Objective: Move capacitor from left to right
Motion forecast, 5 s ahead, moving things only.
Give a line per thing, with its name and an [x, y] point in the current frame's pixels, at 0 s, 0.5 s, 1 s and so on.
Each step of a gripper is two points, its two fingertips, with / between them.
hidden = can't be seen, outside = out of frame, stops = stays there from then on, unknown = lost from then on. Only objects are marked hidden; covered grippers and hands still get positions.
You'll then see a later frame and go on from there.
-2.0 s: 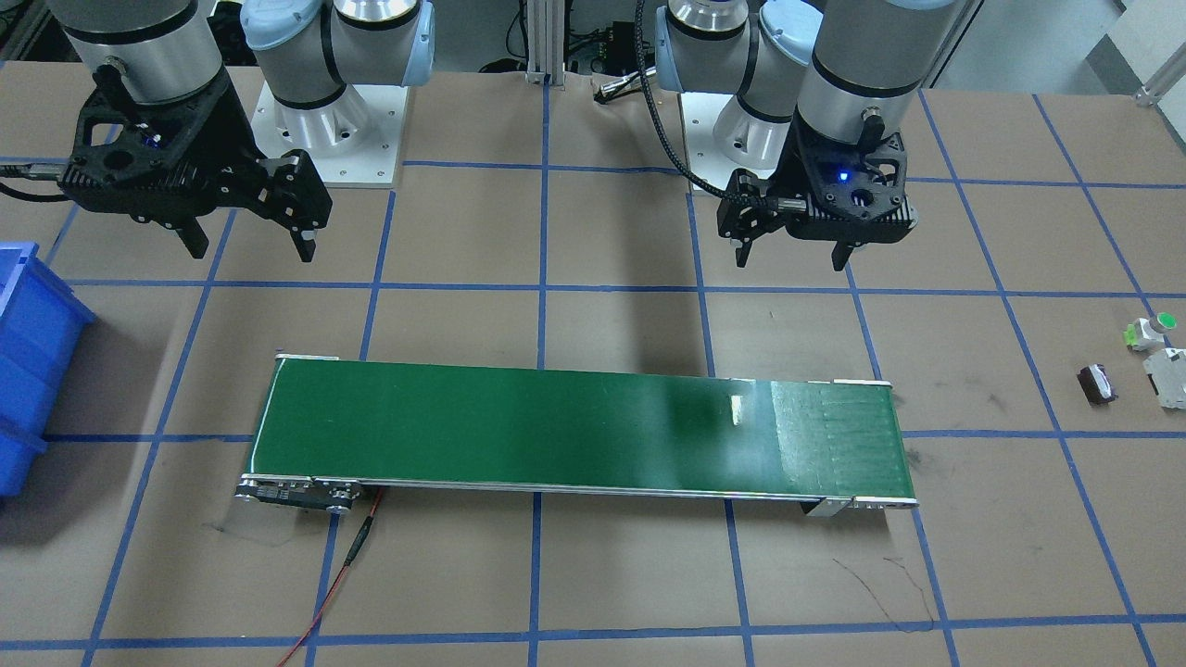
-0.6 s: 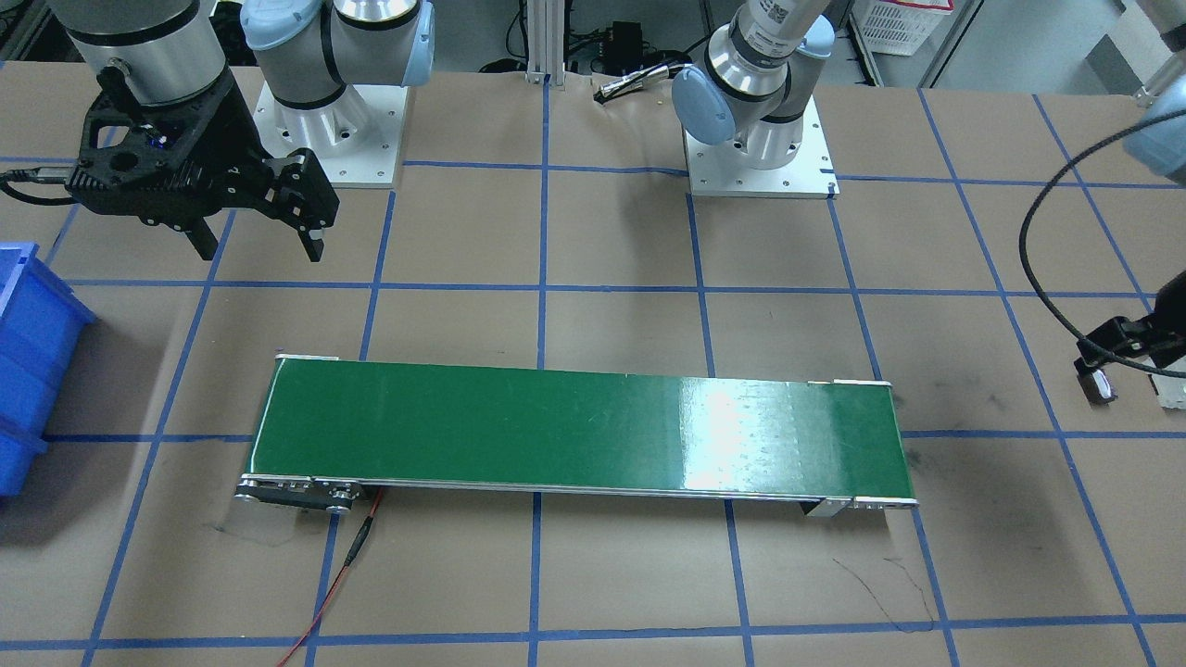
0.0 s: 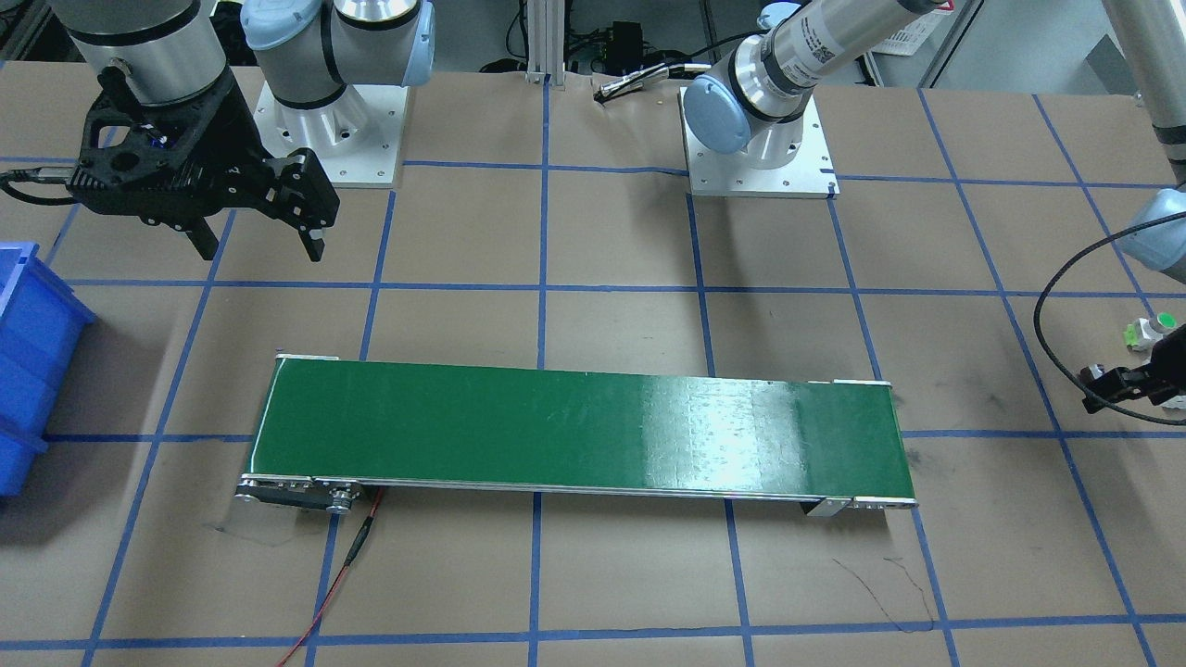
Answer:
small black capacitor: [1097, 384] [1097, 384] [1097, 384] hidden hidden hidden hidden hidden hidden [819, 446] [788, 446]
robot's left gripper: [1153, 400]/[1093, 408] [1134, 394]/[1081, 402] [1110, 390]/[1083, 395] [1120, 374]/[1099, 377] [1100, 425]/[1071, 422] [923, 471]/[895, 465] [878, 474]/[851, 468] [890, 461]/[863, 458] [877, 436]/[816, 432] [878, 334]/[793, 327] [880, 301]/[793, 294]
robot's right gripper: [317, 258]/[220, 257] [318, 259]/[221, 258] [318, 258]/[221, 257] [318, 258]/[220, 257] [318, 258]/[220, 257] [318, 258]/[221, 257] [318, 258]/[221, 257] [318, 258]/[221, 257] [318, 258]/[221, 257] [318, 264]/[221, 263] [339, 334]/[249, 334]

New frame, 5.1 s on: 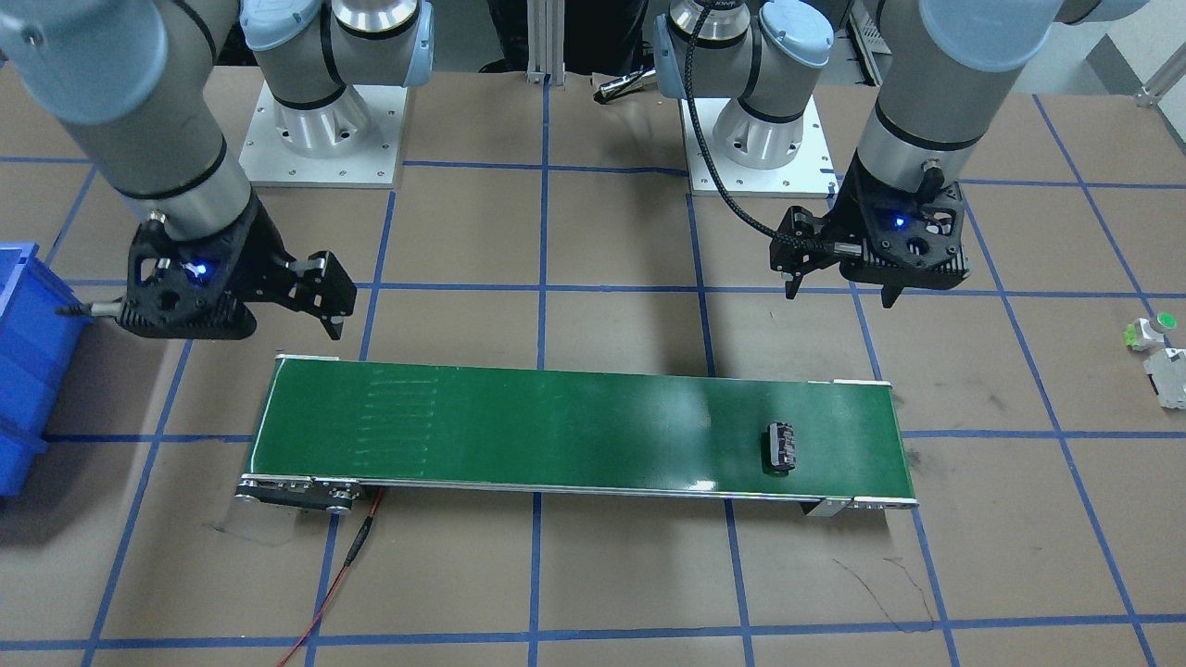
small black capacitor: [782, 446] [744, 445] [706, 443] [677, 441] [643, 440] [606, 439] [569, 437] [534, 436] [499, 434] [464, 433] [428, 431]
robot's right gripper: [344, 351]/[257, 350] [368, 406]/[291, 406] [367, 413]/[292, 411] [387, 413]/[315, 414] [380, 414]/[316, 422] stops

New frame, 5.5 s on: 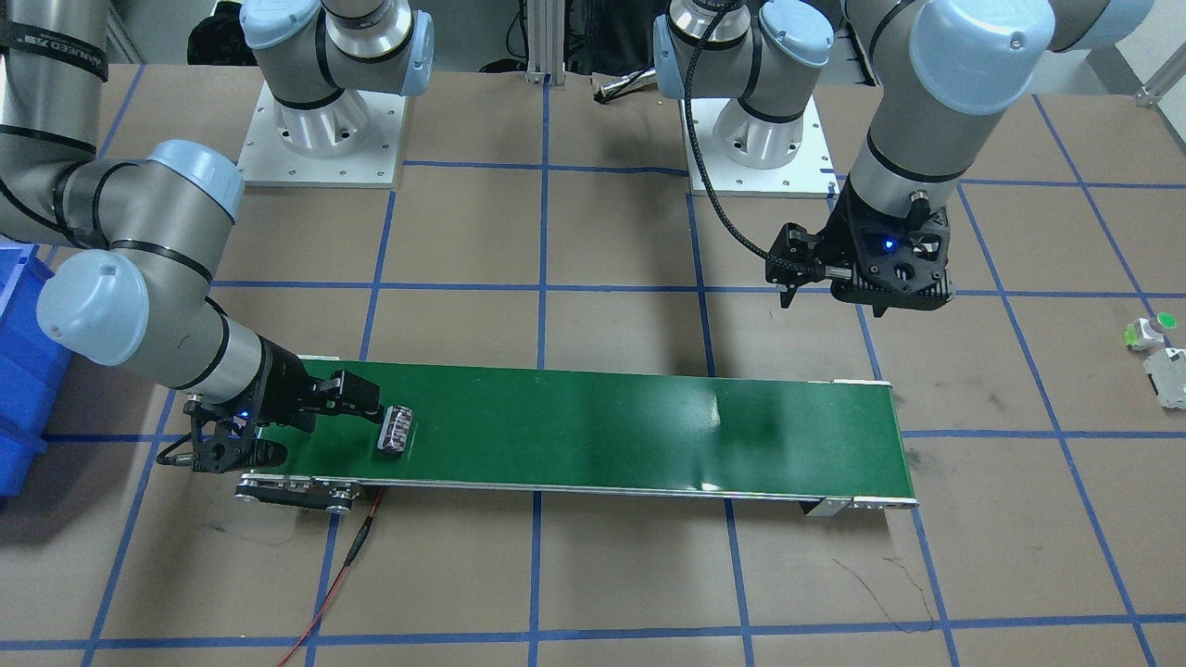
small black capacitor: [395, 430] [361, 431] [328, 433] [269, 429] [187, 420] [107, 411] hidden hidden hidden hidden hidden
robot's left gripper: [872, 310]/[788, 303] [872, 310]/[788, 303] [875, 314]/[790, 307] [877, 312]/[792, 305] [875, 310]/[790, 303] [875, 309]/[790, 302] [876, 309]/[790, 302] [875, 309]/[789, 302] [874, 309]/[789, 302] [868, 315]/[783, 307] [844, 310]/[760, 307]
robot's right gripper: [382, 415]/[319, 424] [382, 415]/[319, 424] [366, 419]/[307, 425] [328, 426]/[304, 427] [285, 428]/[257, 429] [133, 406]/[100, 408] outside outside outside outside outside

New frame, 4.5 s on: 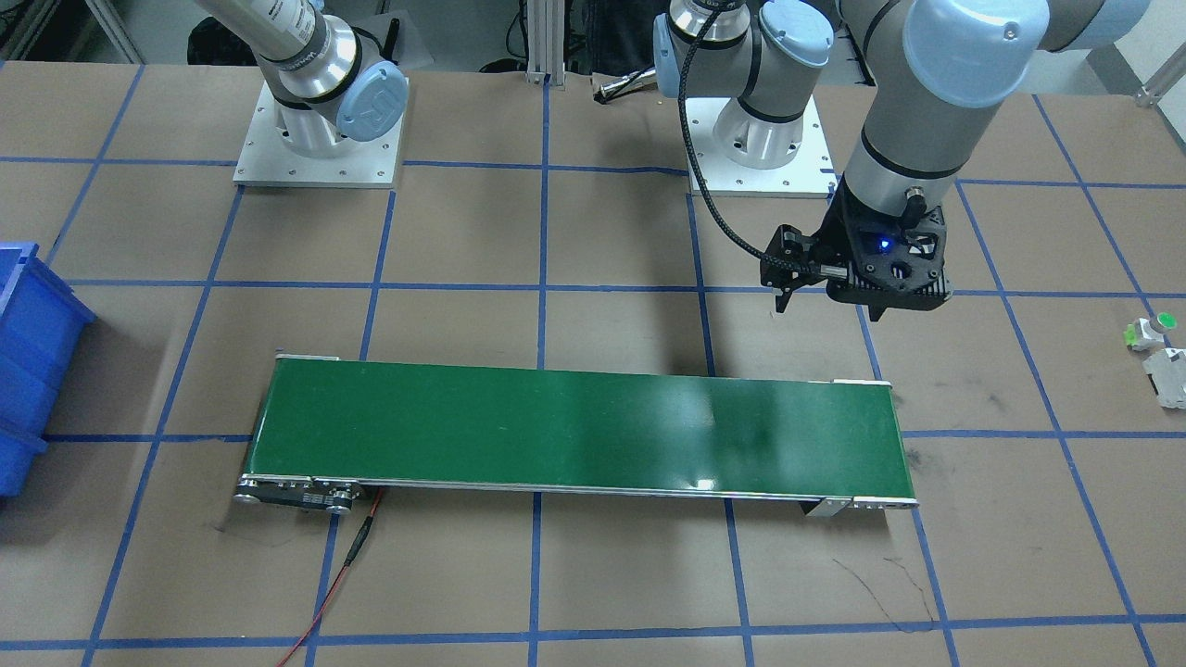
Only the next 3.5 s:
robot's left gripper: [869, 314]/[784, 307] [845, 310]/[761, 307] [838, 310]/[754, 307] stops
robot's right gripper: outside outside outside outside outside [226, 279]/[120, 289] [374, 261]/[277, 270] [378, 257]/[281, 265]

